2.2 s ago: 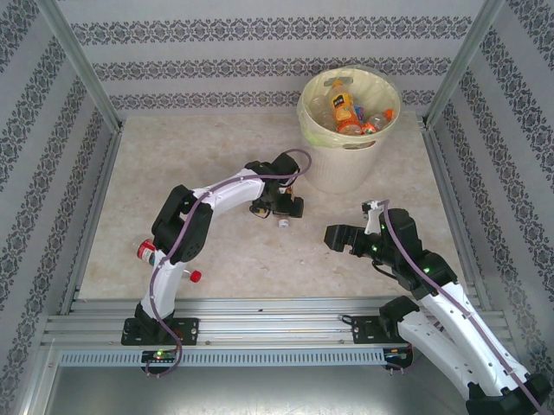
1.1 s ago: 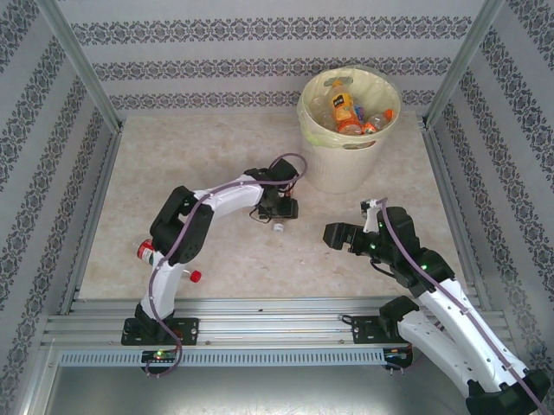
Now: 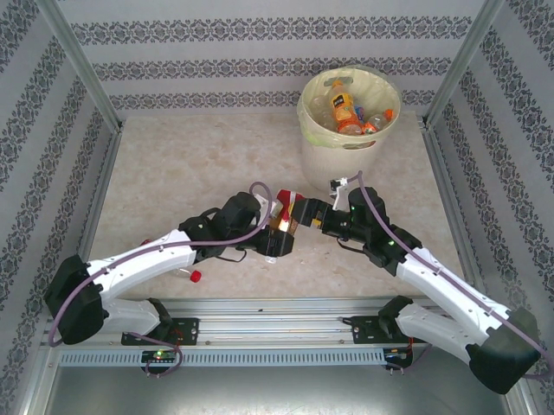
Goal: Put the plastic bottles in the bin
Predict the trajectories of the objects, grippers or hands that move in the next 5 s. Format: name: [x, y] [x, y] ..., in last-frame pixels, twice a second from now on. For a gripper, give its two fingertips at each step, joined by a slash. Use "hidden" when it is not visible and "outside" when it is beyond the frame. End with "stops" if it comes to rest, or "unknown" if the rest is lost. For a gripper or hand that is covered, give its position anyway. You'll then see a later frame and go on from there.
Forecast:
amber drink bottle with red and gold label: [282, 223] [290, 231] [293, 230] [298, 218] [338, 147] [356, 100] [343, 87] [322, 102] stops
robot's left gripper: [278, 238]/[294, 243] [287, 246]/[301, 252] [289, 245]/[304, 252] [281, 234]/[305, 245] [230, 222]/[260, 227] [170, 249]/[203, 238] [165, 261]/[196, 245] [164, 269]/[193, 250] [163, 269]/[191, 249] [165, 272]/[192, 253] [175, 269]/[193, 257]
robot's right gripper: [290, 206]/[308, 214] [293, 204]/[310, 211] [294, 201]/[308, 208] [300, 193]/[311, 198] [355, 112]/[370, 117] [364, 65]/[384, 68] [343, 51]/[363, 51] [316, 71]/[347, 69] [312, 101]/[345, 95] [297, 160]/[325, 152] [293, 197]/[317, 192]

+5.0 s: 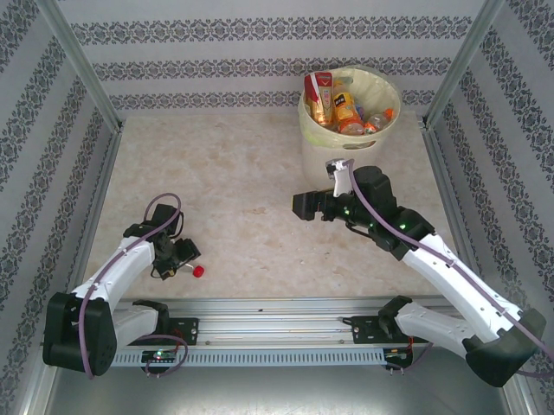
clear water bottle with red cap: [171, 251] [206, 232] [250, 218] [274, 218] [309, 184] [367, 101] [378, 75] [373, 76] [366, 80] stops
robot's left gripper: [174, 270]/[193, 257] [203, 255]/[219, 248] [247, 240]/[263, 242] [265, 238]/[281, 244] [261, 222]/[286, 231] [258, 211]/[284, 222] [249, 203]/[276, 215] [244, 204]/[271, 216] [242, 204]/[270, 216] stops
robot's right gripper: [293, 197]/[317, 192] [283, 204]/[301, 209] [266, 199]/[281, 210] [261, 198]/[270, 205] [298, 166]/[309, 169] [367, 75]/[385, 78] [374, 48]/[395, 50] [367, 45]/[386, 46] [357, 55]/[380, 55] [354, 60]/[384, 57] [362, 78]/[399, 76]

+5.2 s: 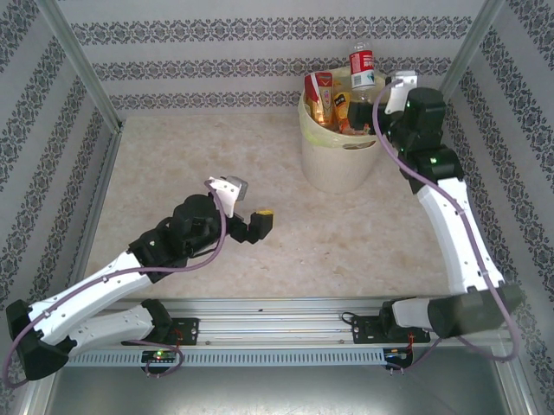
robot's left gripper: [242, 195]/[271, 211] [231, 187]/[261, 200] [202, 192]/[234, 199] [167, 200]/[200, 198] [160, 212]/[193, 209] [155, 205]/[187, 203] [164, 198]/[194, 198] [159, 196]/[189, 194] stops
robot's right gripper: [356, 100]/[393, 98] [354, 171]/[388, 168] [363, 200]/[395, 203] [366, 197]/[398, 201] [367, 186]/[398, 190] [368, 186]/[399, 189] [366, 187]/[397, 189] [363, 187]/[394, 188] [368, 194]/[398, 197] [369, 186]/[399, 191] unknown

